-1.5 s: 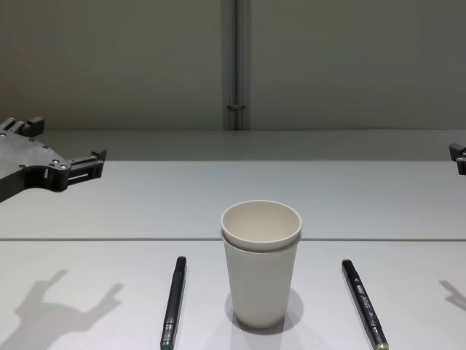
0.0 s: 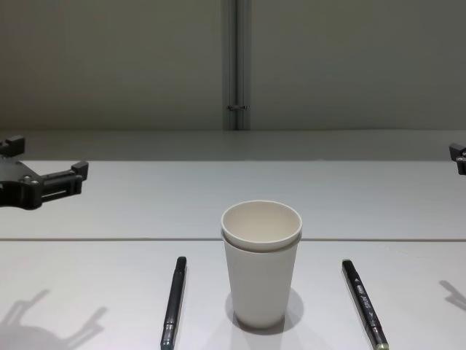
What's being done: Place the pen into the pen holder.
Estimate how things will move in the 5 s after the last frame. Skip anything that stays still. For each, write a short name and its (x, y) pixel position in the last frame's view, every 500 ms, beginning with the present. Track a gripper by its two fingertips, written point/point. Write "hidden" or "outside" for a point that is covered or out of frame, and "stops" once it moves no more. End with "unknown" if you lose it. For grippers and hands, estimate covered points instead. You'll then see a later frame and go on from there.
left gripper: (22, 143)/(86, 168) (58, 167)/(117, 190) (94, 190)/(148, 212) (118, 216)/(169, 239) (134, 244)/(182, 271) (144, 263)/(192, 287) (150, 277)/(198, 300) (151, 283)/(198, 308) (152, 288)/(198, 314) (152, 290)/(197, 316) (152, 291)/(195, 318)

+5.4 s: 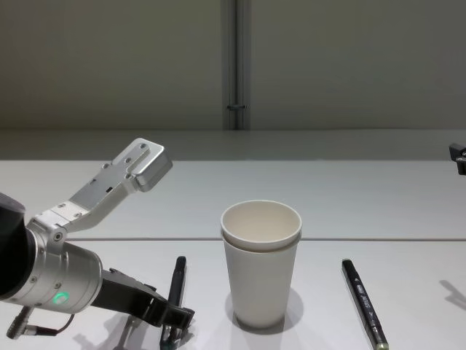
black marker with dark green ends: (174, 304) (169, 305) (167, 304) (155, 288) (126, 259) (94, 205) (96, 147) (136, 93) (229, 69) (293, 56) (347, 48)
left gripper: (154, 293)/(191, 317) (164, 299)/(182, 311) (166, 298)/(172, 305) (153, 283)/(161, 290) (123, 253)/(131, 262) (89, 200)/(99, 208) (89, 146)/(100, 153) (127, 97)/(138, 104) (217, 74)/(228, 81) (285, 58)/(295, 66) (342, 42)/(352, 49)

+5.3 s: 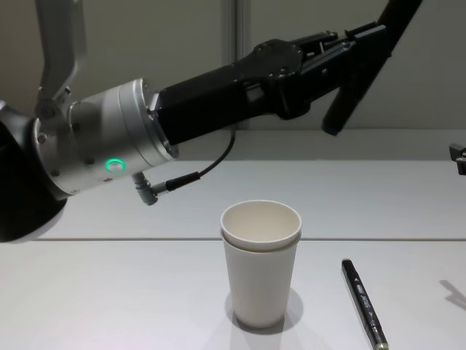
black marker with dark green ends: (379, 43) (400, 51) (421, 58) (434, 62) stops
left gripper: (376, 32)/(387, 39) (400, 37)/(411, 46) (424, 42)/(435, 52) (438, 45)/(450, 56) stops
right gripper: (451, 151)/(465, 135) (451, 151)/(465, 135) (451, 151)/(465, 135) (451, 151)/(465, 135) (453, 147)/(465, 132) (461, 137)/(465, 122) outside outside outside outside outside

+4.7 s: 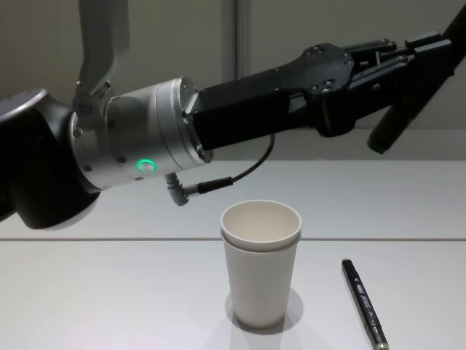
left gripper: (440, 44)/(451, 55) (440, 44)/(451, 55) (440, 44)/(451, 55) (440, 44)/(451, 55) (440, 44)/(451, 55) (440, 44)/(451, 55) (439, 44)/(451, 55) (438, 43)/(450, 54) (438, 43)/(450, 54) (435, 40)/(460, 62) (430, 38)/(465, 70)
right gripper: outside outside outside (465, 22)/(449, 5) (465, 22)/(440, 4) (465, 22)/(439, 4) (463, 19)/(440, 5) (456, 14)/(446, 8) stops

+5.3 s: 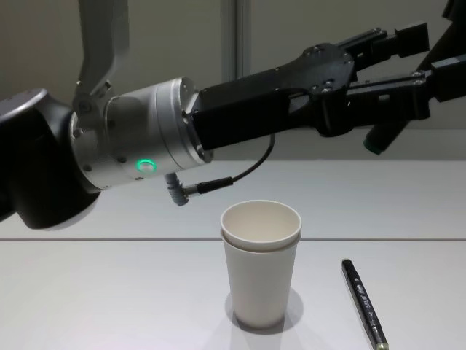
black marker with dark green ends: (432, 64) (448, 61) (461, 59) (464, 61) (445, 69) (401, 85) (361, 104) (326, 122) (300, 134) (284, 144) (284, 164)
right gripper: (454, 16)/(446, 9) (461, 18)/(457, 11) outside outside (434, 64)/(430, 59) (389, 75)/(390, 68) (347, 94)/(351, 87) (311, 116)/(315, 109) (285, 132)/(290, 125) (271, 142)/(277, 136) (267, 155)/(275, 147)

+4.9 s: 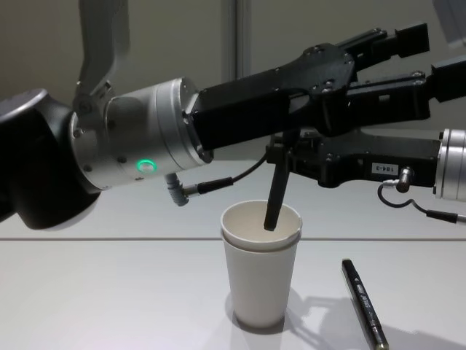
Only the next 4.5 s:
black marker with dark green ends: (284, 156) (286, 196) (290, 230) (252, 244) (259, 240) (257, 241) (255, 242) stops
left gripper: (426, 37)/(465, 75) (426, 37)/(465, 75) (426, 37)/(465, 75) (426, 37)/(465, 75) (426, 37)/(465, 75) (414, 44)/(457, 81) (402, 51)/(448, 86) (371, 67)/(420, 100) (313, 94)/(362, 124) (258, 113)/(307, 141)
right gripper: (268, 155)/(275, 148) (264, 158)/(275, 145) (256, 164)/(280, 141) (265, 156)/(296, 129) (305, 126)/(342, 101) (334, 125)/(376, 98) (363, 124)/(411, 96) (395, 131)/(446, 102) (429, 145)/(463, 122) (447, 151)/(465, 133)

